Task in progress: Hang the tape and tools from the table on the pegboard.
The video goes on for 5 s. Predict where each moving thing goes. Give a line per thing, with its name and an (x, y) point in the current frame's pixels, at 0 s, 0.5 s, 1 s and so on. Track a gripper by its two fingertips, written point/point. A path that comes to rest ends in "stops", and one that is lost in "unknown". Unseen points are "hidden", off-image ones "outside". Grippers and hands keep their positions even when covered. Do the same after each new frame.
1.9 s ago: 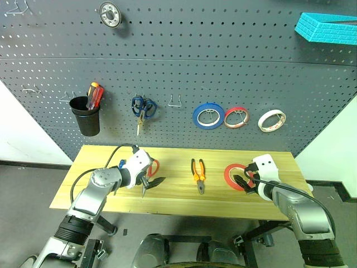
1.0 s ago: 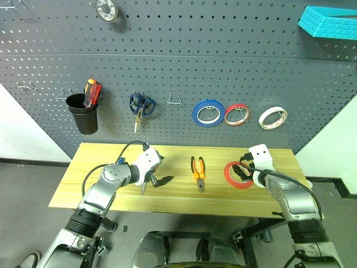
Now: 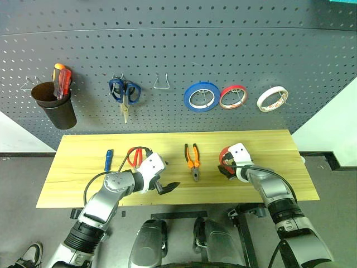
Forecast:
large red tape roll: (233, 160) (232, 159) (234, 159) (236, 156) (250, 148) (266, 142) (276, 115) (255, 104) (244, 103) (242, 103) (239, 104)
left gripper: (168, 163)/(180, 183) (168, 163)/(180, 184) (166, 162)/(178, 182) (165, 158)/(178, 177) (166, 155)/(179, 174) (171, 148)/(184, 167) (172, 140)/(185, 160) (172, 138)/(185, 157) (170, 133)/(185, 152) (169, 131)/(184, 150) (168, 130)/(184, 149)
right gripper: (218, 166)/(231, 155) (217, 165)/(230, 155) (220, 162)/(229, 156) (223, 159)/(229, 156) (237, 155)/(242, 153) (248, 150)/(256, 147) (254, 124)/(264, 120) (236, 114)/(246, 109) (226, 112)/(237, 108) (224, 111)/(233, 108) (219, 115)/(237, 109)

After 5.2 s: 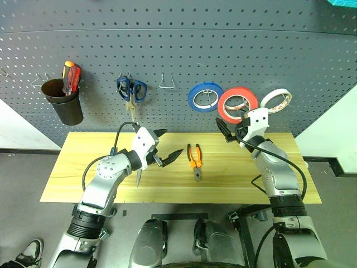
orange and black pliers: (195, 161) (195, 161) (196, 161) (195, 161) (195, 161) (194, 160) (194, 159) (195, 158) (193, 157) (189, 153) (187, 150)
left gripper: (167, 130)/(184, 149) (163, 139)/(178, 157) (158, 150)/(172, 169) (153, 155)/(167, 173) (149, 156)/(164, 173) (148, 157)/(164, 174) (148, 157)/(165, 174) (148, 157)/(164, 174) (147, 157)/(164, 174) (147, 157)/(164, 174) (145, 155)/(162, 171)
right gripper: (216, 117)/(241, 110) (207, 134)/(227, 125) (195, 155)/(212, 145) (187, 164)/(204, 154) (183, 165)/(204, 155) (183, 164)/(206, 155) (184, 164)/(207, 157) (186, 162)/(205, 158) (187, 162)/(200, 159) (186, 160)/(196, 157) (186, 158)/(195, 154)

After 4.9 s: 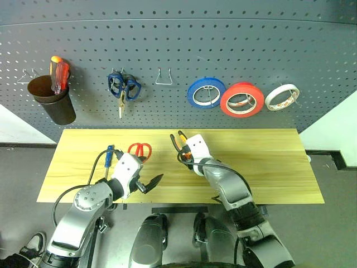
large red tape roll: (242, 100) (242, 100) (249, 102) (251, 103) (251, 103) (249, 103) (248, 103) (247, 103) stops
orange and black pliers: (185, 150) (196, 151) (203, 121) (198, 103) (189, 55) (178, 56) (173, 56) (174, 45) (176, 34) (174, 38) (171, 42)
left gripper: (146, 157)/(163, 174) (139, 147)/(158, 161) (132, 135)/(154, 147) (128, 138)/(151, 149) (136, 139)/(158, 152) (138, 142)/(161, 155) (138, 145)/(160, 158) (139, 144)/(161, 158) (137, 142)/(160, 155) (130, 134)/(156, 147) (123, 127)/(152, 138)
right gripper: (185, 158)/(193, 155) (190, 158)/(203, 151) (196, 130)/(211, 122) (190, 114)/(206, 104) (178, 66)/(197, 60) (167, 65)/(186, 60) (164, 66)/(182, 60) (163, 53)/(183, 49) (164, 42)/(185, 38) (162, 46)/(182, 43) (160, 50)/(180, 47)

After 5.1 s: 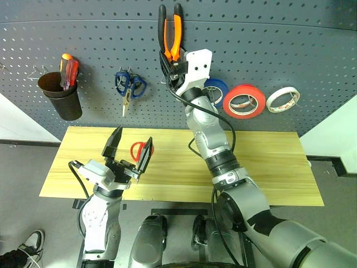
large red tape roll: (244, 102) (244, 102) (244, 102) (245, 101) (245, 101) (246, 102) (248, 103) (249, 108) (254, 112) (252, 114) (251, 115)
orange and black pliers: (171, 42) (166, 44) (165, 44) (171, 54) (170, 66) (170, 70) (172, 70) (178, 75) (185, 79) (184, 81) (185, 82)
red-handled scissors: (141, 157) (141, 157) (141, 157) (141, 157) (141, 157) (141, 157) (142, 157) (146, 159) (151, 161) stops
left gripper: (122, 125)/(151, 137) (122, 128)/(151, 140) (120, 130)/(150, 141) (121, 130)/(150, 141) (121, 128)/(150, 141) (123, 125)/(152, 138) (126, 121)/(155, 134) (126, 138)/(148, 143) (136, 150)/(162, 149) (135, 163)/(162, 164) (131, 168)/(157, 170)
right gripper: (160, 51)/(180, 47) (155, 53)/(175, 49) (154, 52)/(174, 49) (161, 61)/(180, 58) (152, 59)/(180, 52) (165, 79)/(192, 70) (181, 103)/(208, 93) (200, 137)/(221, 126) (194, 135)/(215, 122) (189, 142)/(209, 127) (188, 152)/(206, 135)

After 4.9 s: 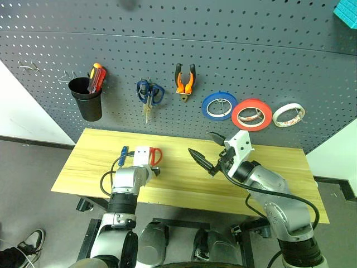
large red tape roll: (252, 115) (251, 115) (251, 115) (251, 115) (251, 116) (248, 115) (246, 114) (244, 113) (245, 110) (245, 110) (254, 113)
orange and black pliers: (185, 82) (184, 82) (184, 82) (184, 82) (185, 83) (182, 83) (179, 83) (177, 83) (175, 79) (175, 79) (185, 79)
red-handled scissors: (150, 162) (150, 162) (150, 162) (150, 162) (150, 162) (149, 162) (148, 162) (148, 162) (141, 169) (140, 157) (147, 143)
left gripper: (131, 169)/(157, 170) (131, 167)/(157, 169) (133, 165)/(158, 166) (134, 165)/(157, 167) (135, 165)/(156, 167) (137, 165)/(154, 167) (141, 165)/(151, 167) (144, 166)/(148, 166) (138, 170)/(142, 171) (137, 158)/(141, 160) (143, 146)/(147, 147)
right gripper: (188, 148)/(207, 132) (187, 166)/(202, 146) (187, 165)/(203, 145) (187, 165)/(203, 145) (188, 165)/(204, 145) (187, 165)/(204, 145) (187, 164)/(204, 144) (187, 164)/(204, 144) (189, 162)/(206, 143) (191, 160)/(207, 140) (191, 152)/(208, 132)

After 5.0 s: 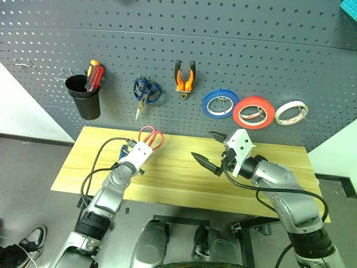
large red tape roll: (254, 113) (262, 120) (271, 126) (275, 130) (275, 131) (275, 131) (275, 131) (275, 131) (273, 131) (271, 130) (268, 129)
orange and black pliers: (185, 79) (195, 84) (205, 89) (211, 91) (212, 92) (212, 93) (212, 93) (212, 93) (210, 93) (208, 93) (205, 93)
red-handled scissors: (147, 143) (150, 130) (153, 117) (155, 106) (159, 104) (163, 104) (165, 103) (167, 102) (169, 102) (171, 104) (174, 106)
left gripper: (143, 146)/(147, 147) (145, 133)/(150, 135) (146, 120)/(152, 123) (147, 110)/(154, 113) (151, 108)/(158, 110) (155, 108)/(161, 111) (157, 107)/(163, 110) (159, 106)/(165, 109) (161, 106)/(168, 109) (163, 108)/(170, 111) (166, 110)/(172, 112)
right gripper: (191, 152)/(208, 132) (192, 151)/(209, 131) (194, 150)/(210, 129) (198, 147)/(214, 125) (205, 141)/(222, 120) (205, 140)/(224, 119) (205, 142)/(223, 121) (205, 143)/(223, 122) stops

